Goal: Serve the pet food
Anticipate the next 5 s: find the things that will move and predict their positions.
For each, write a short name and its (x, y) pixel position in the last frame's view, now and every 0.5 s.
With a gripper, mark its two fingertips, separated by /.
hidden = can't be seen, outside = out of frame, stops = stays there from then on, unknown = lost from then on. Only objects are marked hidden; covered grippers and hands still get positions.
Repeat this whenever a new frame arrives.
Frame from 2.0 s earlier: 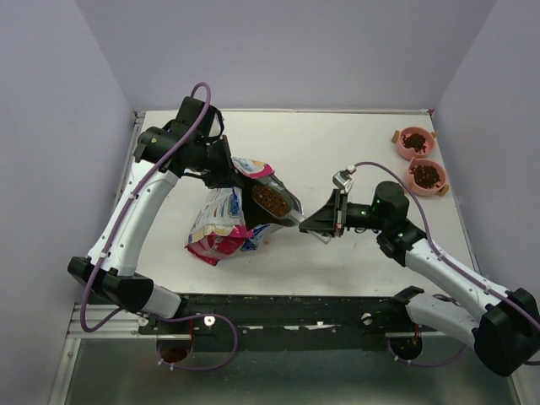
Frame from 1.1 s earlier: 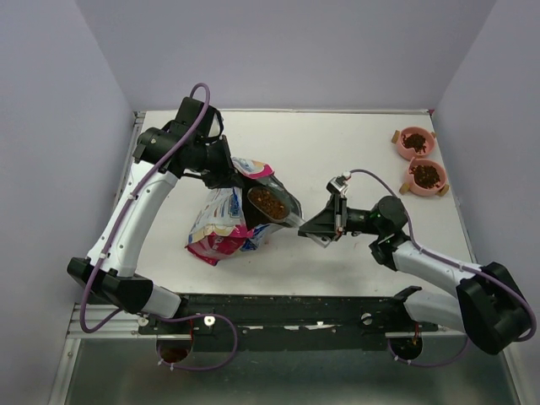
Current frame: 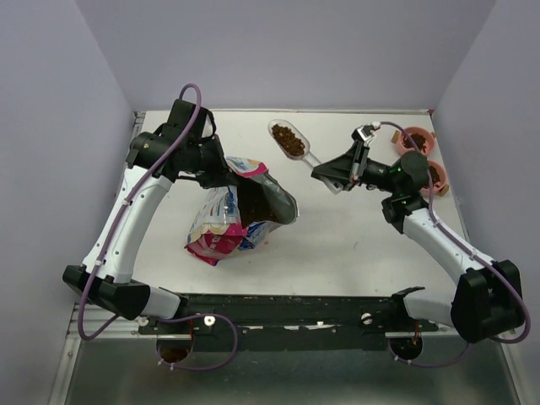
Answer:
clear plastic scoop: (300, 153) (343, 128) (391, 142) (418, 157) (424, 173) (430, 181) (431, 182) (431, 181) (430, 179) stops
robot's right gripper: (314, 168)/(313, 171) (352, 143)/(351, 147) (394, 155)/(392, 159) (418, 168)/(416, 172) (422, 181)/(420, 185) (427, 187)/(426, 192) (430, 187)/(431, 193) (431, 188)/(433, 193) (427, 184)/(431, 188) stops

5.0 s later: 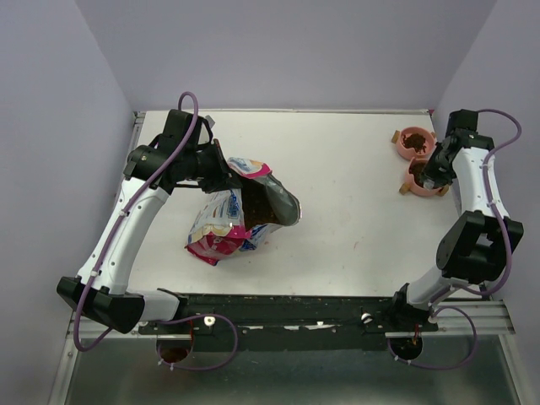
clear plastic scoop: (426, 177) (426, 177) (427, 176) (406, 182) (372, 192) (350, 200) (354, 202) (359, 204) stops
robot's left gripper: (242, 184)/(242, 184) (242, 184)/(242, 184) (242, 184)/(242, 184) (242, 185)/(242, 185) (240, 184)/(240, 184) (241, 184)/(241, 184) (246, 188)/(246, 188) (247, 188)/(247, 188) (251, 190)/(251, 190) (251, 190)/(251, 190) (237, 195)/(260, 193)
robot's right gripper: (424, 182)/(430, 185) (426, 182)/(432, 185) (425, 184)/(431, 187) (384, 180)/(388, 184) (353, 203)/(355, 207) (352, 210)/(354, 213) (351, 217)/(357, 224) (357, 204)/(372, 216) (294, 182)/(310, 175) (272, 190)/(280, 188) (273, 183)/(273, 183)

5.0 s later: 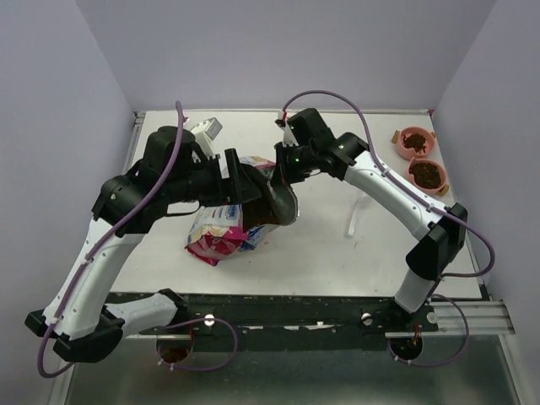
colorful cat food bag: (242, 211) (240, 211) (243, 211) (253, 210) (275, 208) (285, 213) (285, 218) (281, 218) stops
robot's left gripper: (238, 194)/(260, 193) (230, 220)/(255, 226) (233, 216)/(253, 226) (248, 222)/(249, 223) (267, 222)/(267, 222) (279, 229)/(279, 229) (261, 229)/(261, 229) (248, 212)/(248, 212) stops
robot's right gripper: (273, 183)/(273, 183) (273, 177)/(273, 177) (275, 177)/(275, 177) (289, 176)/(289, 176) (321, 163)/(321, 163) (321, 151)/(329, 153) (304, 138)/(323, 139) (295, 147)/(306, 130) (323, 140)/(323, 130) (332, 156)/(332, 150) (311, 171)/(310, 166)

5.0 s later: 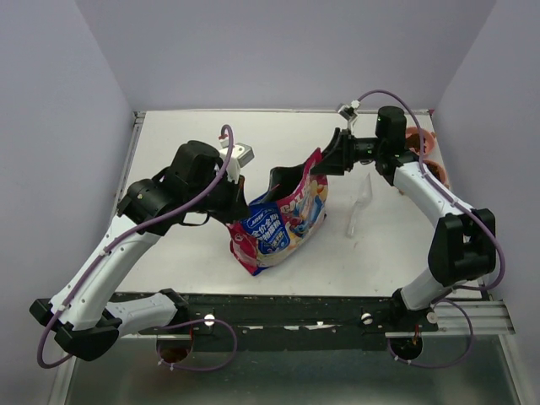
robot's left gripper: (251, 213)/(251, 213) (247, 212)/(247, 212) (238, 198)/(238, 198) (233, 195)/(241, 198) (234, 195)/(243, 198) (237, 191)/(237, 191) (236, 194)/(236, 194) stops
robot's right gripper: (311, 171)/(310, 166) (308, 166)/(308, 165) (319, 164)/(319, 164) (328, 172)/(328, 172) (329, 171)/(329, 171) (330, 167)/(330, 167) (307, 153)/(322, 140) (258, 193)/(261, 162) (256, 196)/(256, 173) (261, 188)/(260, 179) (261, 184)/(261, 184)

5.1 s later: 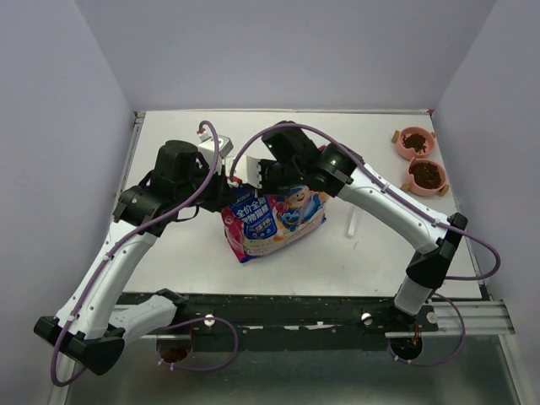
robot's left gripper: (235, 196)/(235, 196) (233, 197)/(233, 197) (227, 197)/(227, 197) (226, 198)/(226, 198) (224, 194)/(234, 199) (240, 186)/(250, 192) (252, 187)/(252, 187) (252, 190)/(252, 190) (251, 193)/(251, 193) (256, 200)/(256, 200) (260, 206)/(260, 206)
robot's right gripper: (262, 185)/(261, 184) (269, 186)/(268, 177) (264, 182)/(264, 182) (276, 175)/(276, 169) (279, 174)/(279, 174) (280, 177)/(280, 177) (280, 177)/(280, 177) (281, 175)/(283, 169) (304, 132)/(313, 132) (292, 153)/(318, 174) (299, 157)/(310, 165)

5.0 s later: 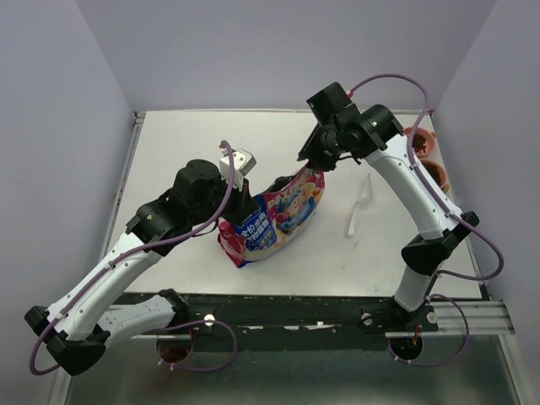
robot's left gripper: (260, 206)/(260, 206) (266, 205)/(266, 205) (279, 203)/(279, 203) (278, 198)/(289, 204) (280, 164)/(300, 171) (283, 154)/(291, 156) (291, 157)/(291, 157) (286, 163)/(294, 165) (287, 171)/(287, 171) (281, 181)/(281, 181) (277, 190)/(281, 192)
robot's right gripper: (301, 158)/(310, 164) (298, 145)/(298, 145) (296, 137)/(296, 137) (294, 136)/(294, 136) (298, 132)/(298, 132) stops

